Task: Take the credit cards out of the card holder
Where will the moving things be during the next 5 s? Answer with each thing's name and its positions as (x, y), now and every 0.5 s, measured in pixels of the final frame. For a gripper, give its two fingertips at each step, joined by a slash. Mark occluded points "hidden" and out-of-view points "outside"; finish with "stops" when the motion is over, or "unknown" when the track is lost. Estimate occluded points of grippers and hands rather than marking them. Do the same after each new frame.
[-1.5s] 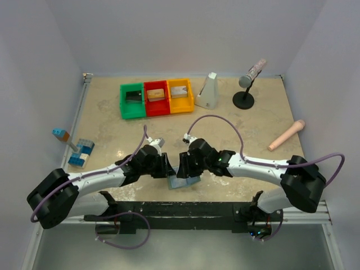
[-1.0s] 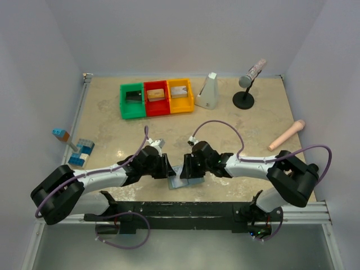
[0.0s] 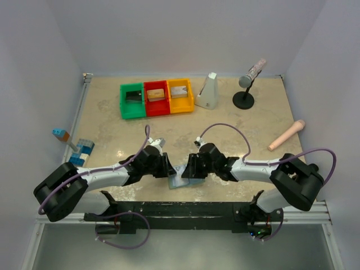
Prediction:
robot's right gripper: (182, 176)/(187, 176) (183, 175)/(188, 176) (185, 175)/(190, 176) (186, 175)/(189, 175) (187, 174)/(188, 175) (189, 174)/(189, 174) (189, 174)/(190, 174) (190, 173)/(190, 173) (190, 172)/(192, 173) stops

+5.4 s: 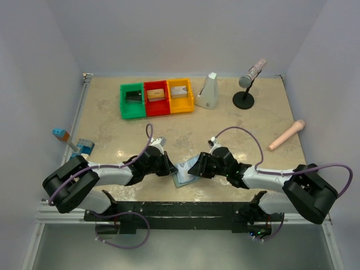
robot's right gripper: (188, 172)/(193, 173) (187, 170)/(191, 171) (186, 172)/(190, 173) (185, 172)/(189, 173) (183, 171)/(187, 171) (182, 171)/(185, 172) (182, 172)/(185, 172) (183, 172)/(186, 172) (184, 172)/(187, 172) (187, 172)/(189, 173) (189, 172)/(190, 172)

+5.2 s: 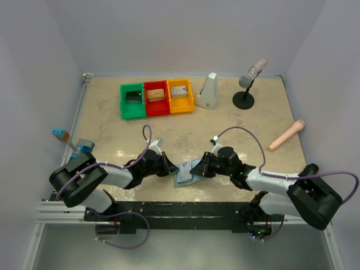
robot's right gripper: (190, 171)/(191, 172) (191, 171)/(191, 171) (193, 171)/(193, 171) (190, 172)/(193, 173) (187, 173)/(192, 174) (186, 172)/(189, 173) (183, 170)/(187, 172) (179, 169)/(183, 170) (180, 170)/(184, 172) (182, 170)/(186, 171) (185, 171)/(188, 172)

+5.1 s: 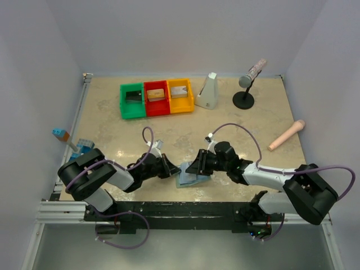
silver credit card: (190, 172) (193, 171) (197, 170) (202, 166) (199, 167) (193, 171) (191, 175) (191, 177) (187, 175) (172, 163) (157, 152)
robot's left gripper: (180, 171)/(180, 171) (179, 172)/(179, 172) (178, 172)/(178, 172) (175, 173)/(175, 173) (166, 164)/(174, 164) (175, 166)/(179, 169) (179, 169)/(181, 173) (182, 171)/(182, 172) (181, 171)/(181, 171) (156, 150)/(156, 150) (147, 148)/(147, 148)
robot's right gripper: (186, 171)/(189, 172) (189, 172)/(191, 172) (195, 172)/(195, 172) (200, 167)/(200, 167) (199, 167)/(199, 167) (190, 172)/(190, 172) (188, 177)/(188, 177) (188, 179)/(188, 179) (186, 180)/(188, 177) (190, 138)/(199, 135) (188, 109)/(198, 109)

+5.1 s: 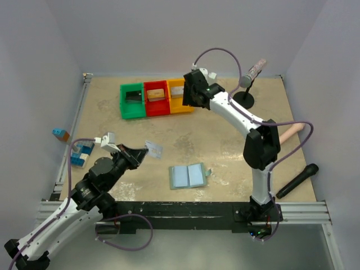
silver credit card: (154, 150) (158, 153) (155, 151) (152, 149) (148, 148) (148, 142) (150, 134) (152, 127) (155, 127) (163, 124) (192, 118)
robot's left gripper: (146, 149)/(146, 149) (150, 151)/(150, 151) (151, 151)/(151, 151) (141, 149)/(141, 149) (139, 149)/(139, 149) (141, 139)/(141, 139) (141, 130)/(141, 130) (144, 129)/(144, 129) (146, 128)/(146, 128) (147, 130)/(149, 129) (138, 135)/(145, 132)
robot's right gripper: (187, 102)/(198, 103) (191, 99)/(201, 99) (186, 100)/(196, 101) (158, 97)/(173, 98) (160, 102)/(175, 104) (164, 100)/(175, 103) (161, 126)/(164, 129) (161, 128)/(163, 129) (162, 132)/(163, 132) (164, 132)/(164, 132) (194, 119)/(194, 119)

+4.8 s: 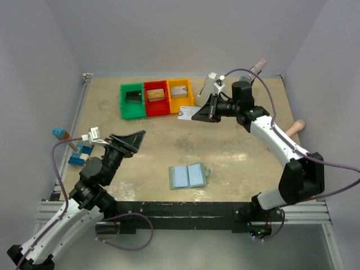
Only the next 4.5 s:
silver credit card: (189, 113) (198, 123) (200, 128) (199, 132) (199, 135) (200, 135) stops
robot's left gripper: (138, 133)/(144, 130) (143, 147)/(151, 144) (146, 154)/(153, 152) (150, 157)/(157, 155) (150, 157)/(157, 155) (150, 157)/(157, 155) (150, 157)/(157, 155) (151, 159)/(157, 156) (148, 164)/(157, 161) (154, 176)/(164, 176)
robot's right gripper: (192, 118)/(192, 118) (203, 131)/(203, 131) (204, 130)/(204, 130) (201, 136)/(201, 136) (202, 135)/(203, 136) (202, 136)/(206, 137) (203, 137)/(208, 139) (206, 131)/(212, 132) (203, 147)/(209, 145) (206, 173)/(212, 171)

